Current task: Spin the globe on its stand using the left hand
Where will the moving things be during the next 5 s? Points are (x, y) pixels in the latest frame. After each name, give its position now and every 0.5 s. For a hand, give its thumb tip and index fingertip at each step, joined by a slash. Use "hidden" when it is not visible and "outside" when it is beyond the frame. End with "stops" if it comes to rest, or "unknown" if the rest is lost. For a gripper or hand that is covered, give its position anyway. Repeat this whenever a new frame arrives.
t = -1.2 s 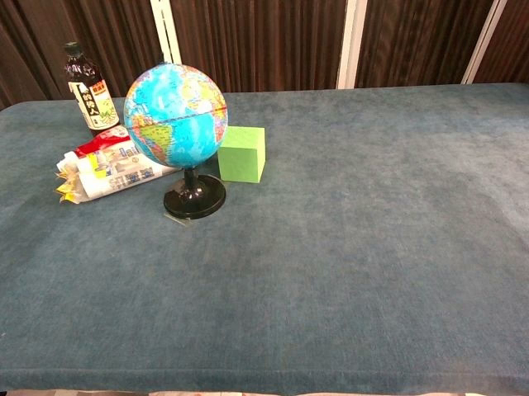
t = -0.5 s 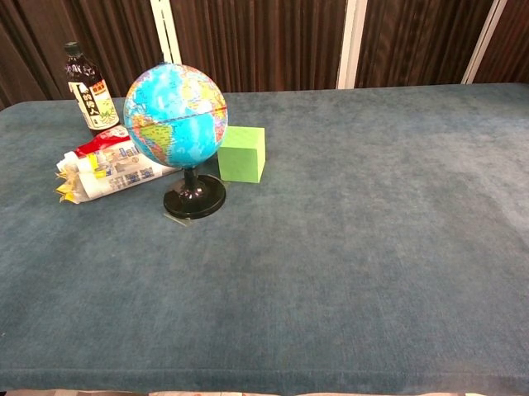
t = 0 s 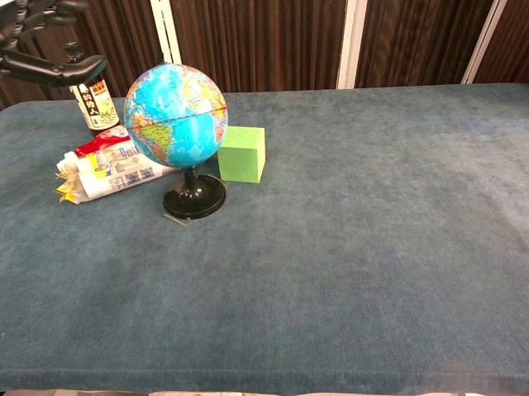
globe on black stand: (179, 130) (179, 130) (179, 130) (182, 127) (187, 123) (190, 124) (184, 129) stops
left robot hand: (105, 59)/(87, 6) (160, 68)/(154, 2) (173, 77)/(169, 10) (169, 85)/(165, 23) (152, 93)/(148, 33) (140, 99)/(135, 39) (112, 73)/(102, 11) (127, 64)/(112, 2) (159, 70)/(146, 1) (182, 86)/(174, 8) (174, 95)/(165, 20)

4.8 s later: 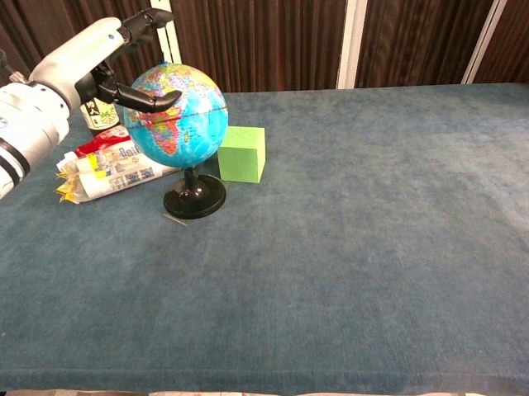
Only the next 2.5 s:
globe on black stand: (179, 130) (181, 125) (186, 122) (191, 122) (187, 126) (179, 130)
left robot hand: (181, 92)/(173, 17) (164, 98)/(155, 26) (150, 101)/(141, 33) (144, 103)/(135, 36) (128, 104)/(123, 39) (112, 103)/(112, 39)

